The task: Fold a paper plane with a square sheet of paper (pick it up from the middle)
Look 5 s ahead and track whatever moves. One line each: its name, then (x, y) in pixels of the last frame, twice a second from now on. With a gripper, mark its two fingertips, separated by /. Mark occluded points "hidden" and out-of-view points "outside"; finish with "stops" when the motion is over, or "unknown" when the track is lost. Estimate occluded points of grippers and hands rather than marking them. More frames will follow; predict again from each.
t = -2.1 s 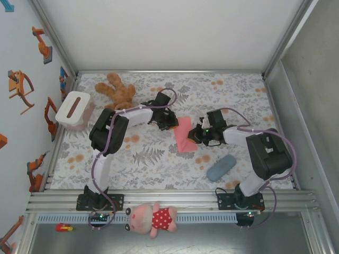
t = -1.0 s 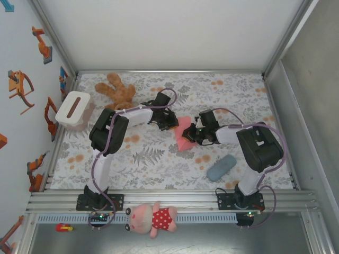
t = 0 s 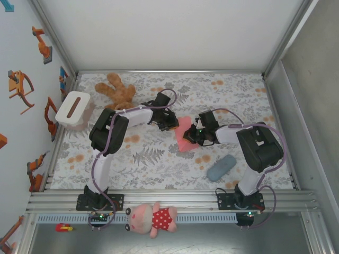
robot's left gripper: (177, 128)/(178, 127) (177, 128)/(179, 128) (177, 128)/(179, 128) (177, 128)/(179, 128) (177, 128)/(179, 128) (177, 128)/(179, 128) (177, 128)/(179, 128) (178, 128)/(179, 128) (177, 128)/(179, 127) (167, 123)/(171, 121) (173, 127)/(174, 126)

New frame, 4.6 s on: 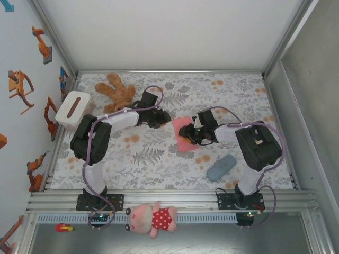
robot's left gripper: (166, 123)/(170, 121) (176, 128)/(177, 128) (181, 136)/(181, 136) (178, 138)/(178, 138) (177, 137)/(177, 137) (177, 137)/(177, 137) (175, 137)/(175, 137) (175, 137)/(175, 137) (178, 136)/(179, 136) (184, 142)/(184, 142) (184, 143)/(184, 143)
robot's right gripper: (178, 135)/(183, 139) (183, 139)/(183, 139) (183, 139)/(183, 139) (182, 138)/(182, 138) (185, 135)/(185, 135) (191, 132)/(192, 132) (188, 128)/(188, 128) (183, 135)/(184, 135) stops

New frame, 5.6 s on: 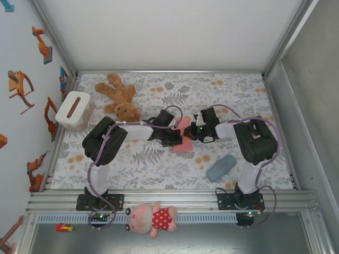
pink folded paper: (182, 134) (181, 135) (182, 135) (183, 135) (183, 135) (183, 134) (183, 134) (183, 132) (182, 120) (180, 109) (181, 106)
robot's left gripper: (182, 145)/(182, 145) (179, 148)/(179, 148) (172, 155)/(172, 155) (178, 136)/(180, 136) (175, 134)/(177, 133) (175, 134)/(177, 133) (175, 134)/(177, 133) (168, 131)/(174, 127) (166, 119)/(174, 111) (173, 117)/(177, 112) (175, 115)/(176, 114)
robot's right gripper: (183, 135)/(183, 136) (183, 135)/(183, 135) (183, 135)/(183, 135) (184, 129)/(187, 131) (187, 133)/(192, 137) (186, 134)/(188, 136) (182, 134)/(183, 136) (181, 131)/(181, 132) (179, 111)/(179, 111) (180, 107)/(180, 107) (180, 107)/(180, 107)

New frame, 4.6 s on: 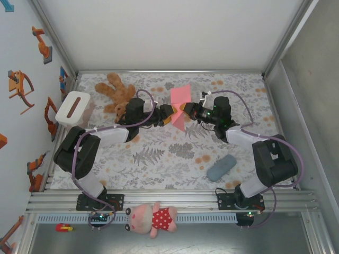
pink folded paper: (180, 106) (181, 106) (174, 108) (161, 105) (160, 114) (161, 124) (162, 126) (162, 126) (168, 130) (177, 135) (177, 135)
robot's left gripper: (174, 117)/(177, 112) (175, 114)/(175, 113) (169, 115)/(169, 115) (159, 110)/(160, 110) (154, 115)/(154, 115) (170, 129)/(180, 131) (141, 122)/(159, 118) (124, 124)/(141, 117) (128, 126)/(145, 120) (148, 132)/(163, 127) (160, 144)/(169, 139)
robot's right gripper: (180, 107)/(180, 107) (181, 107)/(181, 107) (189, 107)/(190, 110) (207, 109)/(212, 112) (218, 113)/(223, 116) (219, 116)/(225, 119) (189, 125)/(196, 128) (162, 127)/(166, 128) (166, 133)/(171, 133) (179, 129)/(184, 130) (179, 135)/(183, 136)

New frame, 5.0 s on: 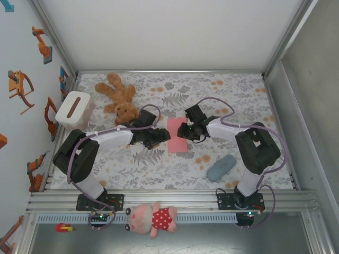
robot's left gripper: (159, 144)/(169, 139) (165, 148)/(171, 145) (166, 149)/(172, 146) (168, 148)/(173, 145) (170, 141)/(174, 138) (169, 141)/(172, 138) (169, 138)/(171, 137) stops
robot's right gripper: (179, 135)/(183, 136) (180, 136)/(183, 137) (180, 136)/(184, 137) (180, 135)/(183, 137) (180, 135)/(183, 137) (180, 135)/(183, 137) (180, 135)/(183, 137) (180, 132)/(186, 134) (173, 134)/(187, 129) (168, 151)/(177, 140) (173, 150)/(179, 142)

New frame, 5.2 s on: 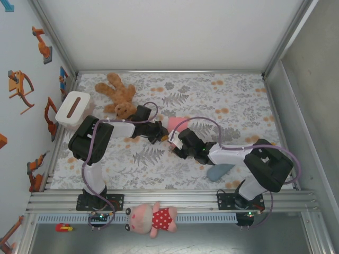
robot's left gripper: (170, 137)/(170, 137) (171, 137)/(171, 137) (163, 129)/(166, 126) (169, 131)/(171, 129) (169, 132)/(171, 132) (169, 132)/(171, 132) (170, 132)/(171, 132) (169, 132)/(171, 131) (167, 131)/(169, 130) (167, 130)/(170, 129) (165, 128)/(168, 126)
robot's right gripper: (174, 148)/(178, 142) (174, 146)/(174, 145) (171, 149)/(171, 149) (172, 148)/(172, 148) (175, 146)/(175, 146) (177, 144)/(177, 144) stops

